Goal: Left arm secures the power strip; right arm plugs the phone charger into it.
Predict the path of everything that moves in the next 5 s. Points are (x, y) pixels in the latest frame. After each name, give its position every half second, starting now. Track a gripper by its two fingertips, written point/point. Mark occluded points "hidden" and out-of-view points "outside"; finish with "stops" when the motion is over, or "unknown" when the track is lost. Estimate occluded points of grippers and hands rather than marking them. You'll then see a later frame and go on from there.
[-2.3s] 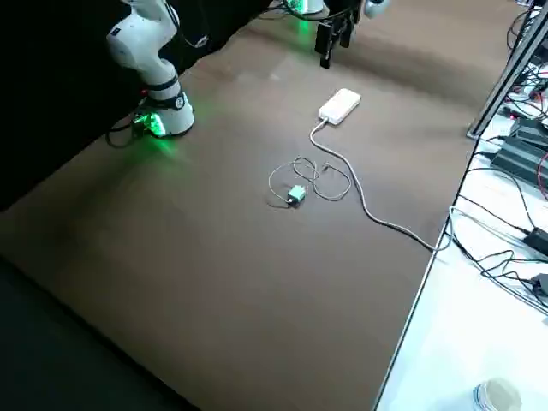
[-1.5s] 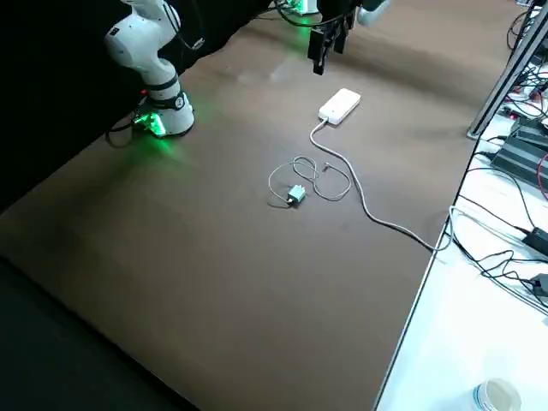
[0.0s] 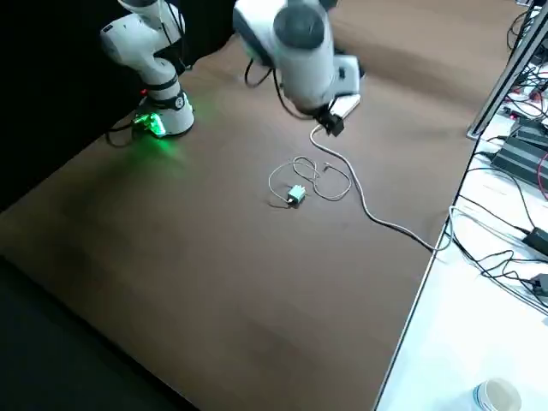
robot's left gripper: outside outside outside/(402, 3) (383, 19)/(383, 20) (373, 42)/(373, 42) (365, 68)/(365, 68) (352, 87)/(352, 87) (348, 94)/(348, 94) stops
robot's right gripper: (329, 130)/(303, 108) (321, 163)/(293, 149) (314, 187)/(290, 172) (312, 190)/(288, 178) (311, 193)/(288, 181) (310, 197)/(288, 185) (311, 198)/(290, 186) (310, 197)/(291, 186) (309, 196)/(292, 187) stops

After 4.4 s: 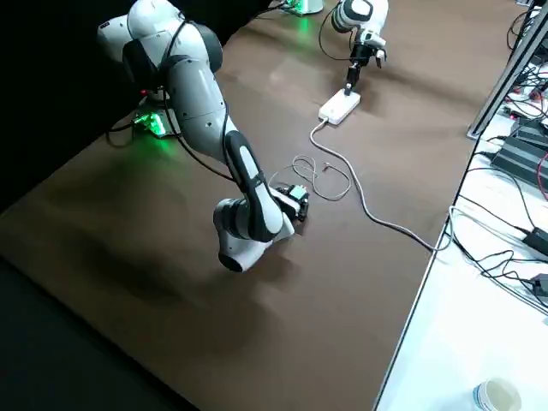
white phone charger with cable: (297, 193) hidden hidden hidden (354, 69) (346, 61) (334, 48) (322, 36) (323, 45) (331, 66) (335, 78)
robot's right gripper: (308, 195)/(294, 187) (306, 194)/(295, 188) (308, 190)/(296, 181) (325, 149)/(314, 138) (352, 99)/(346, 83) (360, 74)/(360, 59) (340, 66)/(344, 53) (319, 47)/(324, 36) (301, 46)/(307, 38) (322, 72)/(328, 65) (333, 82)/(340, 76)

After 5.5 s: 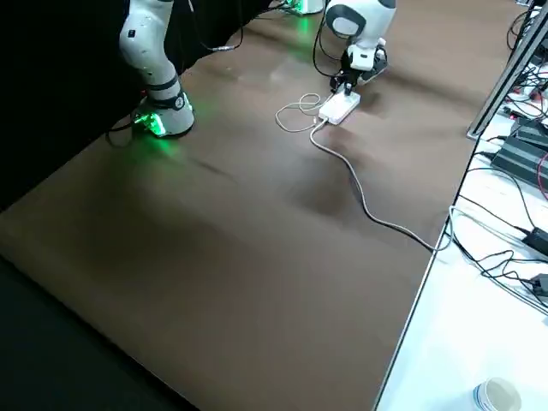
white phone charger with cable: (339, 89) (337, 91) (335, 93) (335, 95) (337, 97) stops
robot's right gripper: (334, 92)/(342, 86) (332, 95)/(340, 89) (331, 95)/(338, 89) (330, 98)/(337, 92) (331, 100)/(338, 94) (332, 102)/(338, 96) stops

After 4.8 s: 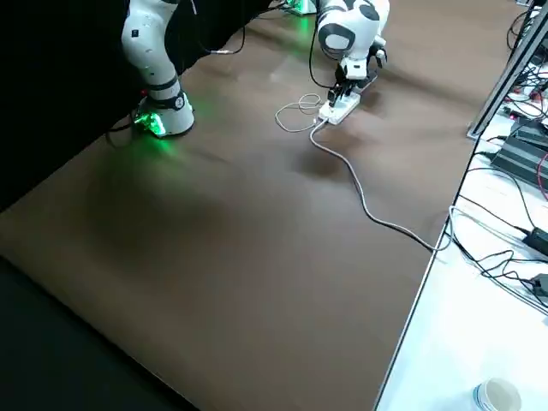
robot's left gripper: (348, 94)/(348, 94) (348, 94)/(348, 94) (348, 94)/(348, 94) (348, 94)/(348, 94) (348, 94)/(348, 94) (360, 93)/(360, 93) (371, 81)/(371, 81) (378, 68)/(378, 68) (397, 43)/(397, 43) (430, 1)/(430, 1) outside
robot's right gripper: (332, 106)/(338, 100) (332, 106)/(338, 100) (336, 102)/(348, 91) (349, 87)/(367, 76) (343, 84)/(364, 68) (332, 47)/(355, 28) (315, 30)/(341, 10) (318, 34)/(342, 16) (322, 42)/(345, 24) (324, 43)/(348, 25) (334, 46)/(357, 27)

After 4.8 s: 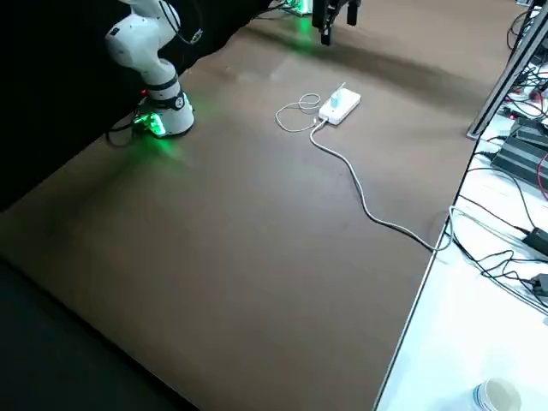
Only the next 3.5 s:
robot's right gripper: (327, 45)/(350, 26) (337, 45)/(360, 25) (333, 46)/(355, 28) (315, 59)/(338, 44) (313, 59)/(336, 42) stops

